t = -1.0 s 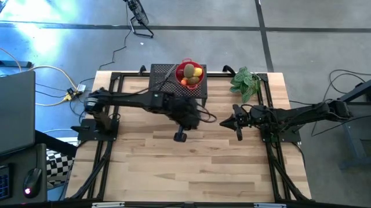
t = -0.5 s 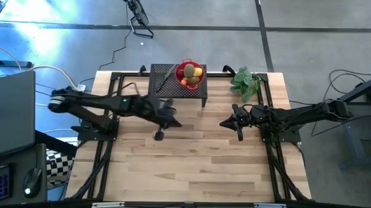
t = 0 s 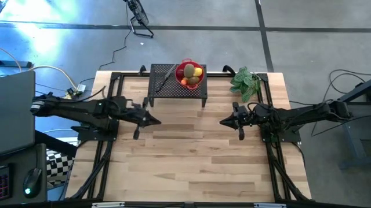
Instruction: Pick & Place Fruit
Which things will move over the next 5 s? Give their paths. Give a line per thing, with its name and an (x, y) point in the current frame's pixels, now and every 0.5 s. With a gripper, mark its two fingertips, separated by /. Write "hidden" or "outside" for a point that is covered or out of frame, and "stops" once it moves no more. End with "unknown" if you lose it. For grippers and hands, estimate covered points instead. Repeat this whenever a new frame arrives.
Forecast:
robot's left gripper: (162, 122)/(162, 122) (146, 118)/(146, 118) (141, 117)/(141, 117) (142, 119)/(142, 119) (146, 121)/(146, 121) stops
robot's right gripper: (220, 122)/(220, 122) (220, 122)/(220, 122) (222, 122)/(222, 122) (228, 120)/(228, 120) (235, 118)/(235, 117) (240, 113)/(240, 113) (243, 113)/(243, 113) (240, 114)/(240, 114) (234, 118)/(234, 118) stops

